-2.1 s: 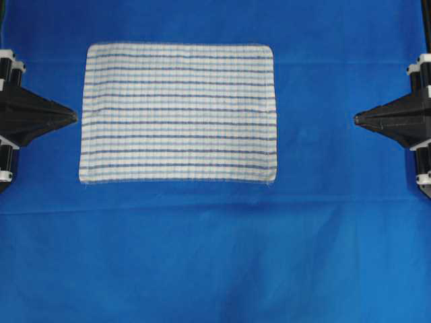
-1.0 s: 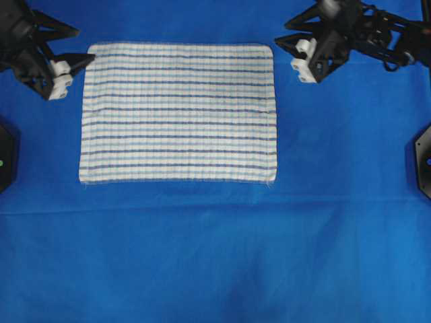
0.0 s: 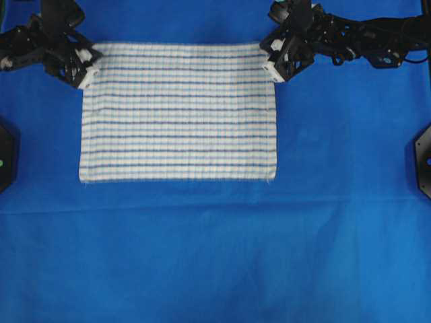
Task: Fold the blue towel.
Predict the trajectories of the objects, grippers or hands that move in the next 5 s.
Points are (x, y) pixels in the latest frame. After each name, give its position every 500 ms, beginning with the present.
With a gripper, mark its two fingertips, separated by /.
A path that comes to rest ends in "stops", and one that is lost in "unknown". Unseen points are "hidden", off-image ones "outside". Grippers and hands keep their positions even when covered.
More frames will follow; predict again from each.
blue-striped white towel: (178, 112) (178, 111) (178, 111) (178, 128) (178, 143) stops
robot's left gripper: (92, 44)/(102, 55) (99, 50)/(102, 52) (96, 44)/(98, 48) (85, 87)/(86, 90) (81, 127)/(82, 131) (84, 140)/(85, 143) (81, 130)/(89, 157) (79, 104)/(90, 134) (89, 100)/(101, 130) (86, 101)/(97, 122) (92, 116)/(93, 119)
robot's right gripper: (261, 50)/(271, 38) (262, 49)/(269, 39) (260, 43)/(268, 32) (260, 84)/(265, 71) (266, 133)/(270, 120) (269, 148)/(272, 134) (264, 160)/(272, 131) (259, 140)/(271, 107) (260, 132)/(274, 102) (262, 125)/(271, 105) (264, 120)/(269, 109)

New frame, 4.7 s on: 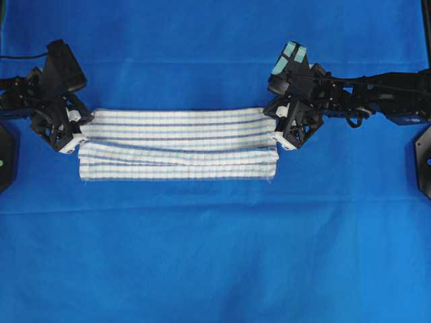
blue-striped white towel: (178, 145) (178, 145) (185, 121) (193, 107) (205, 99) (223, 99) (243, 104) (282, 107) (269, 113) (254, 116) (242, 119)
robot's left gripper: (91, 114)/(93, 118) (95, 111)/(97, 115) (89, 104)/(90, 108) (87, 107)/(88, 111) (135, 154)/(135, 159) (203, 197)/(202, 202) (242, 205)/(242, 210) (300, 212)/(299, 217) (257, 208)/(257, 212) (238, 209)/(238, 213) (236, 202)/(234, 230)
robot's right gripper: (264, 120)/(269, 109) (264, 118)/(269, 108) (270, 97)/(276, 85) (274, 89)/(279, 77) (268, 32)/(276, 21) outside outside (282, 5)/outside (256, 11)/(264, 1) (232, 16)/(239, 5) (227, 25)/outside

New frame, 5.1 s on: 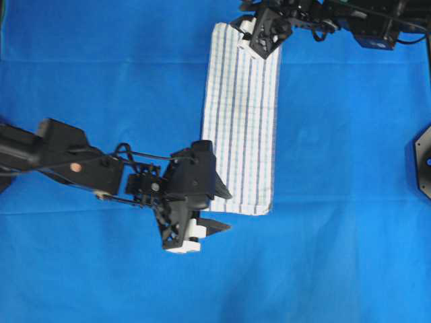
robot's left gripper: (233, 196)/(231, 229) (212, 125)/(211, 160) (162, 59)/(169, 93) (159, 59)/(166, 94) (191, 16)/(207, 57) (217, 9)/(234, 42) (223, 23)/(229, 33) (226, 27)/(228, 31) (224, 22)/(226, 25) (223, 6)/(226, 10) (215, 31)/(217, 36)
robot's right gripper: (228, 31)/(244, 1) (248, 58)/(261, 24) (288, 98)/(297, 62) (289, 99)/(299, 63) (272, 55)/(292, 20) (271, 49)/(292, 21) (270, 40)/(281, 27) (271, 38)/(279, 28) (268, 27)/(276, 17) (268, 20)/(276, 10) (268, 47)/(275, 35)

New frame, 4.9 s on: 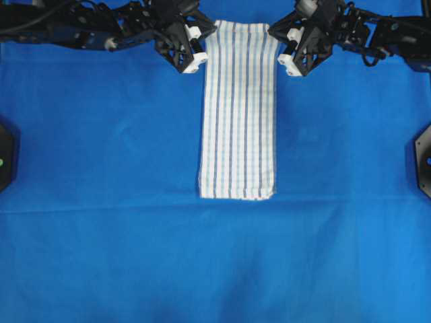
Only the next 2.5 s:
blue-striped white towel: (239, 110) (238, 136) (238, 151) stops
robot's left gripper: (216, 24)/(218, 28) (211, 84)/(212, 89) (209, 150)/(209, 155) (204, 168)/(204, 173) (204, 164)/(205, 179) (190, 149)/(191, 178)
robot's right gripper: (268, 36)/(275, 25) (275, 99)/(279, 86) (273, 151)/(275, 137) (270, 172)/(273, 159) (267, 180)/(270, 160) (272, 188)/(277, 151)

